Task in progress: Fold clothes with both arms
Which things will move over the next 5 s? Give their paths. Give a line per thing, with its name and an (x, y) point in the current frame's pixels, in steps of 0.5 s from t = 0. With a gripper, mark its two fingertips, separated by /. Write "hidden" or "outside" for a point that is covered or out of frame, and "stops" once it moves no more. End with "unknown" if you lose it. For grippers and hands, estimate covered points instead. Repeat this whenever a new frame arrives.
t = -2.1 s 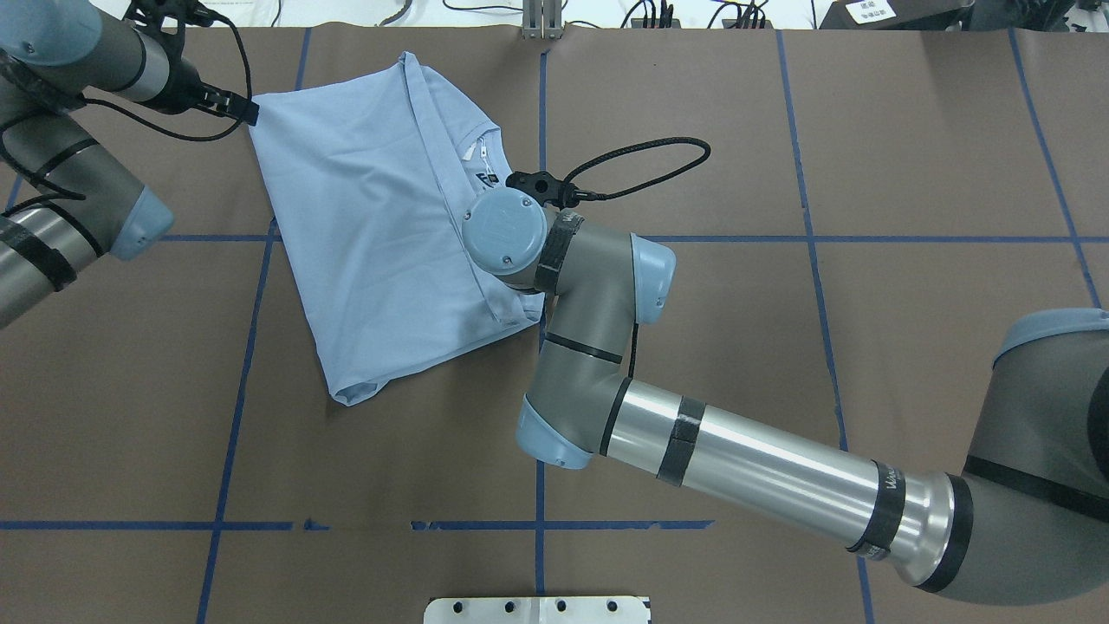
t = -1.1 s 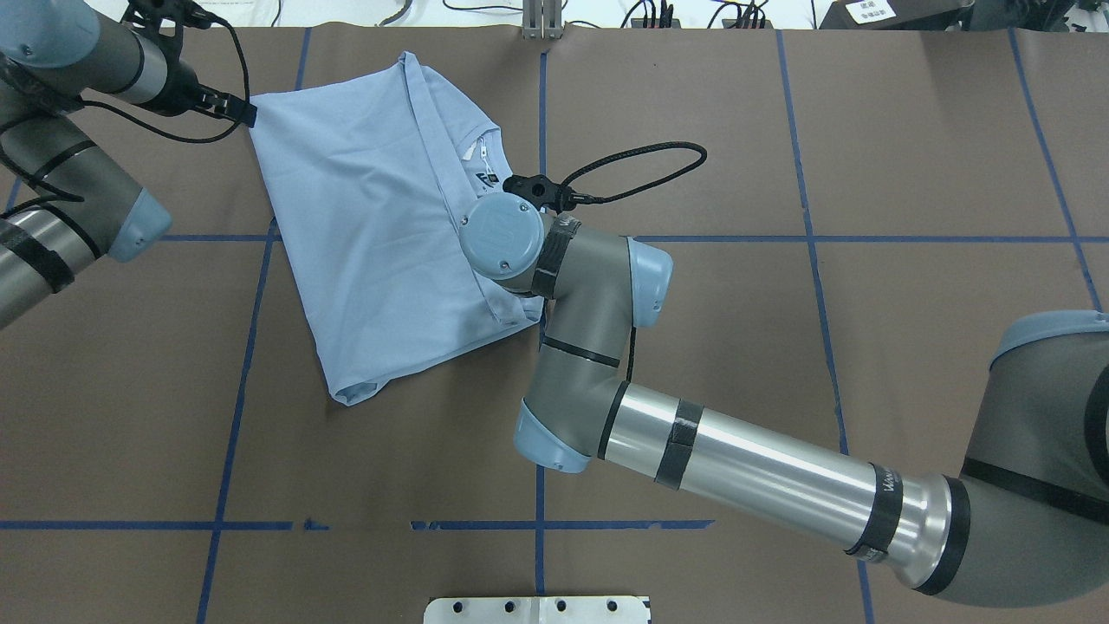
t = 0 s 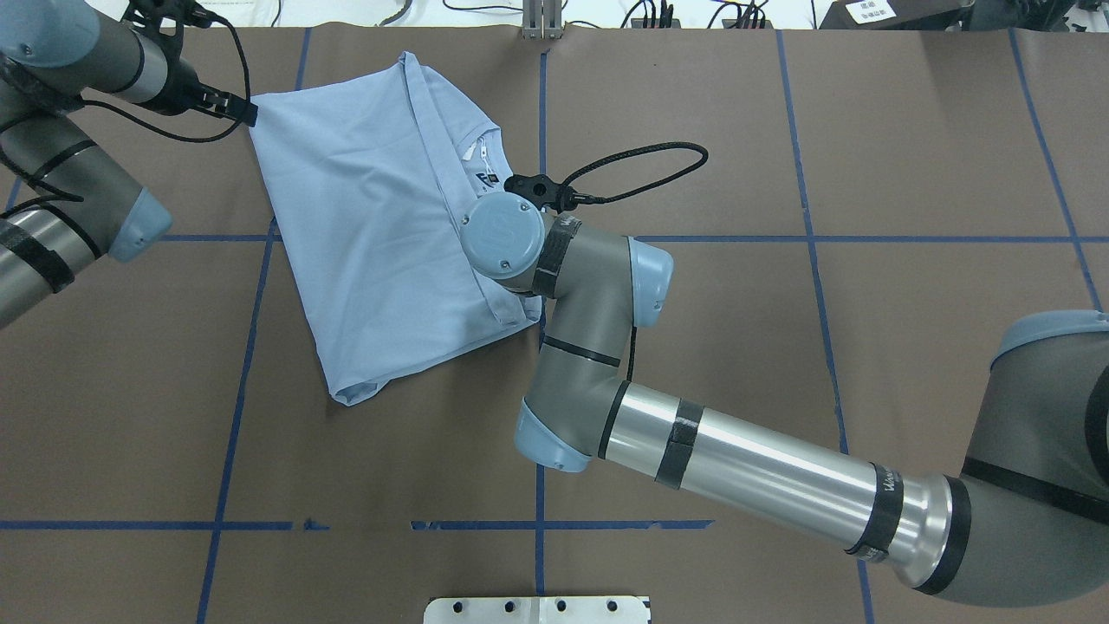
light blue T-shirt: (395, 232) (395, 232) (442, 254) (492, 288) (517, 316) (532, 342) stops
robot's right gripper: (537, 282)/(537, 282) (535, 281)/(536, 281) (589, 298)/(589, 298) (651, 355)/(651, 356) (647, 440)/(648, 440) (633, 473)/(646, 475) (599, 492)/(657, 485) (601, 513)/(645, 495) (599, 518)/(633, 502) (588, 518)/(620, 502) (597, 514)/(613, 507)

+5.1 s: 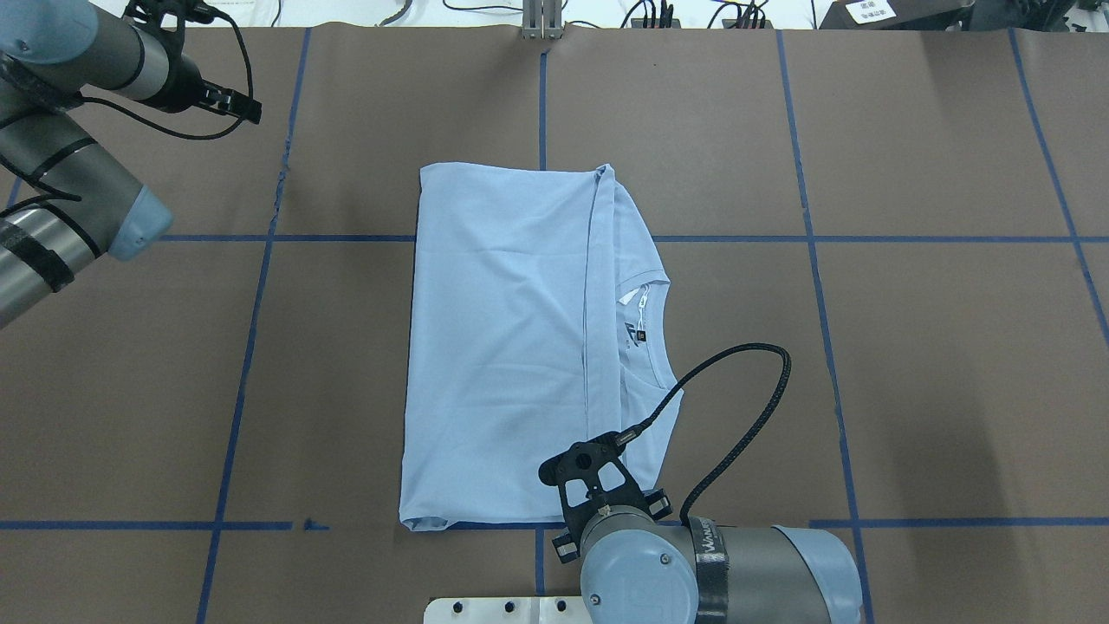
light blue T-shirt: (535, 347) (535, 347) (536, 347) (541, 359) (546, 371) stops
robot's right gripper: (597, 514)/(612, 507) (602, 502)/(603, 502) (631, 501)/(631, 501) (644, 545)/(644, 545) (625, 541)/(665, 535) (608, 523)/(676, 505) (612, 516)/(646, 506) (628, 503)/(628, 503) (637, 501)/(637, 501) (655, 522)/(655, 522) (648, 525)/(668, 523)

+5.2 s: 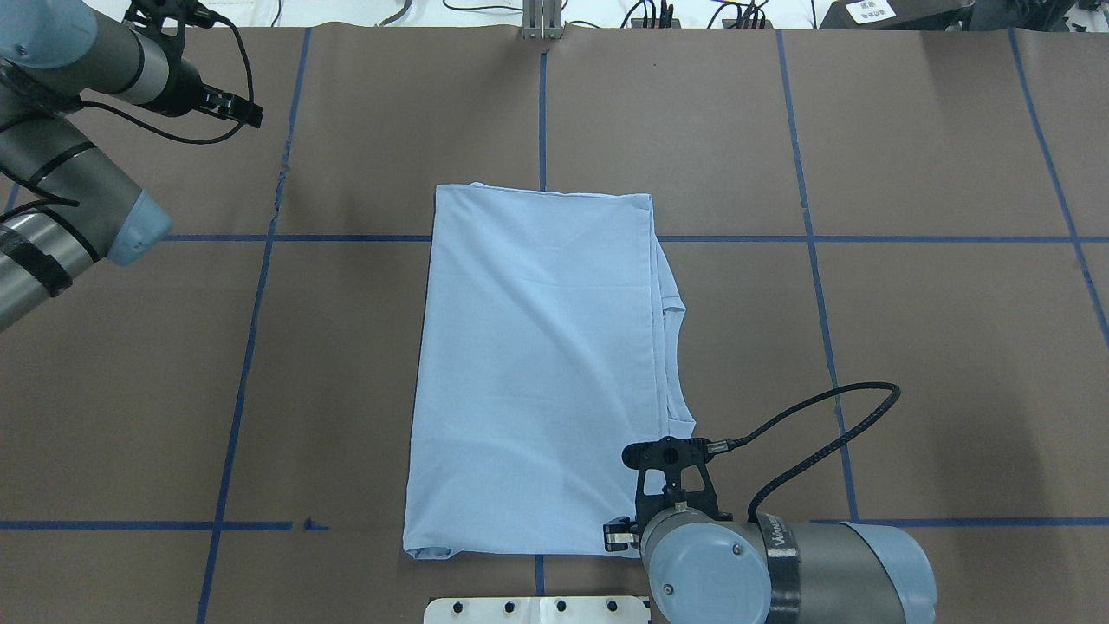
robot's left gripper: (208, 112)/(263, 128) (229, 197)/(283, 198) (275, 361)/(332, 349) (348, 478)/(398, 453) (394, 523)/(435, 500) (401, 541)/(440, 519) (418, 534)/(431, 527) (425, 535)/(428, 534) stops
robot's right gripper: (631, 502)/(675, 498) (592, 453)/(663, 460) (595, 431)/(658, 454) (601, 425)/(662, 449) (602, 425)/(662, 449) (601, 424)/(661, 449) (604, 426)/(663, 451) (609, 430)/(666, 459) (611, 456)/(666, 494) (622, 475)/(677, 511) (627, 478)/(678, 511)

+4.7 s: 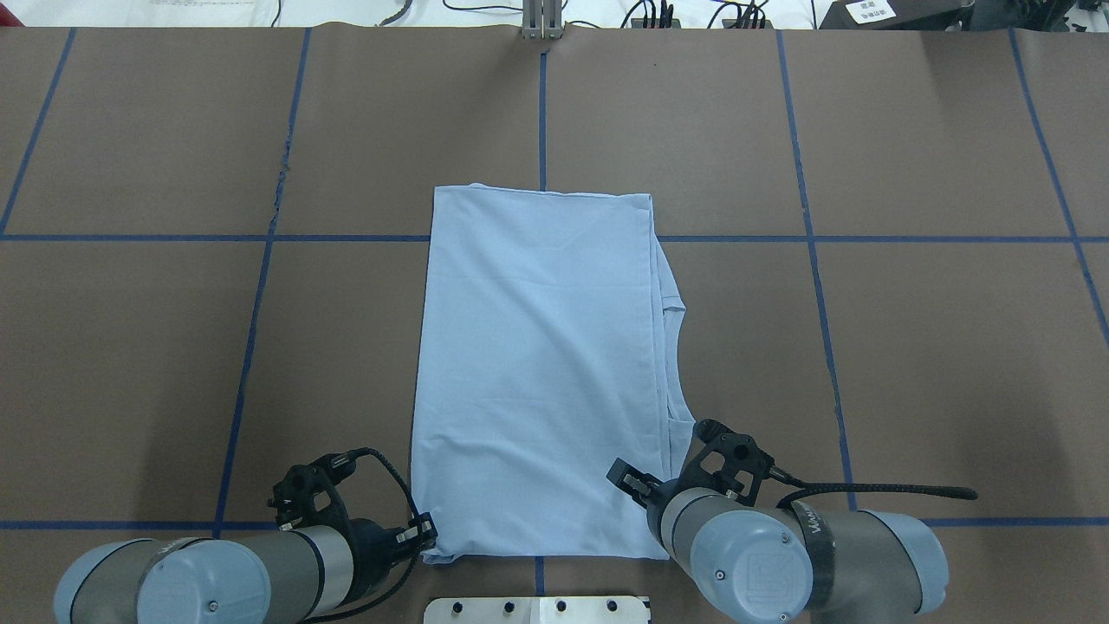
light blue T-shirt: (546, 374) (546, 374) (546, 374) (546, 374) (546, 374) (548, 388) (550, 403) (551, 415) (548, 386) (551, 348) (550, 342)
robot's left gripper: (429, 538)/(431, 537) (430, 538)/(431, 537) (429, 538)/(431, 537) (429, 538)/(431, 537) (429, 538)/(431, 537) (431, 538)/(433, 537) (433, 555)/(435, 554) (410, 560)/(412, 558) (412, 417)/(414, 417) (411, 331)/(413, 330) (416, 305)/(418, 305)
robot's right gripper: (625, 476)/(679, 511) (627, 478)/(678, 511) (630, 480)/(678, 510) (633, 482)/(675, 508) (633, 485)/(661, 503) (642, 490)/(644, 492) (649, 483)/(652, 485) (668, 482)/(671, 484) (649, 398)/(652, 400) (640, 329)/(643, 331) (625, 293)/(628, 294)

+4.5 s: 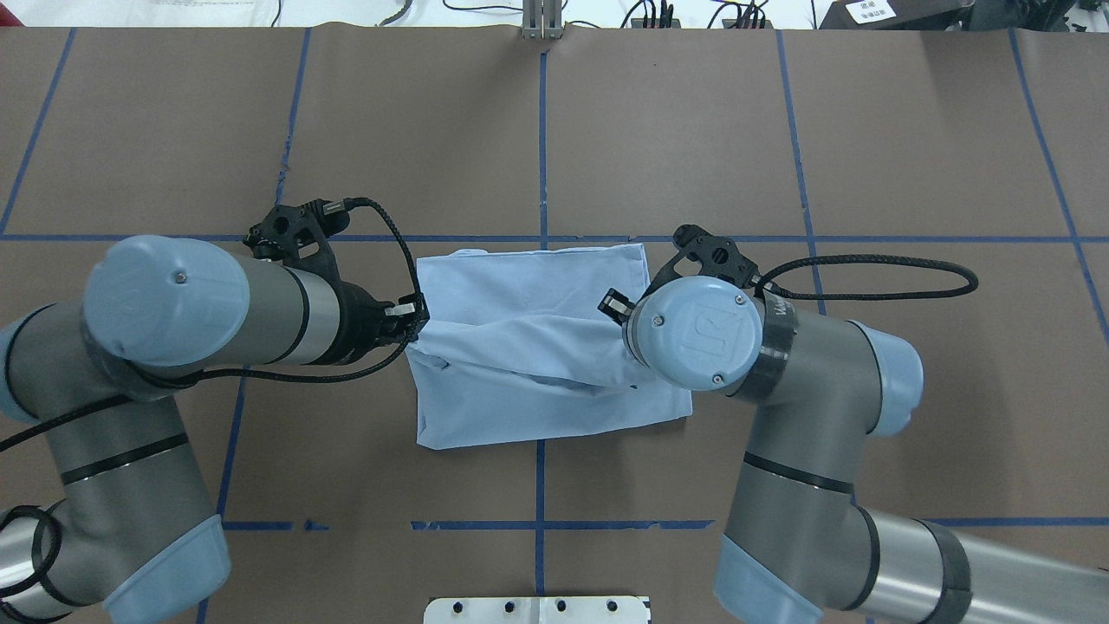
robot's left gripper: (412, 330)/(414, 329) (416, 304)/(418, 304) (421, 287)/(423, 287) (420, 287)/(422, 286) (410, 278)/(437, 272) (376, 258)/(437, 248) stops
robot's right gripper: (639, 327)/(642, 329) (625, 292)/(627, 293) (619, 279)/(622, 281) (621, 279)/(623, 280) (612, 276)/(627, 284) (560, 288)/(621, 307) (541, 344)/(606, 347) (549, 345)/(612, 342) (563, 312)/(625, 308) (571, 244)/(632, 241) (575, 173)/(638, 171)

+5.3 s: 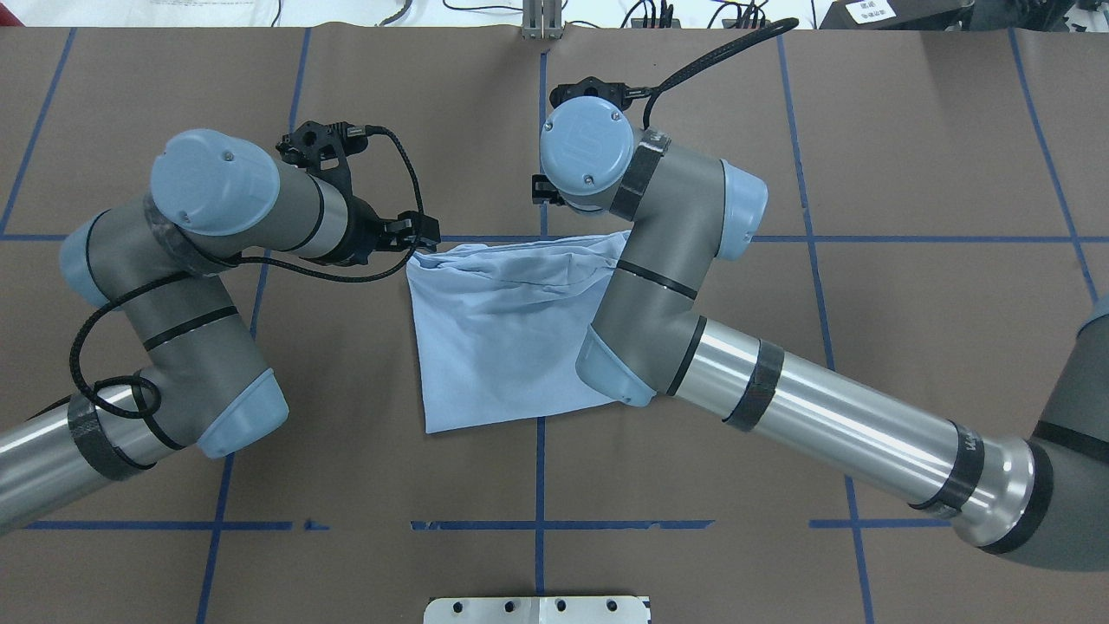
light blue T-shirt: (549, 335) (549, 335) (549, 335) (550, 332) (560, 317) stops
robot's left gripper: (370, 256)/(432, 245) (370, 256)/(433, 245) (370, 256)/(433, 245) (371, 255)/(433, 244) (370, 256)/(433, 244) (371, 261)/(433, 249) (399, 265)/(456, 244) (432, 258)/(455, 244) (439, 252)/(460, 237) (431, 238)/(454, 221) (435, 236)/(459, 219)
robot's right gripper: (562, 198)/(626, 197) (569, 258)/(615, 256) (584, 266)/(607, 264) (603, 251)/(605, 251) (613, 219)/(615, 219) (592, 186)/(630, 182) (599, 153)/(662, 148) stops

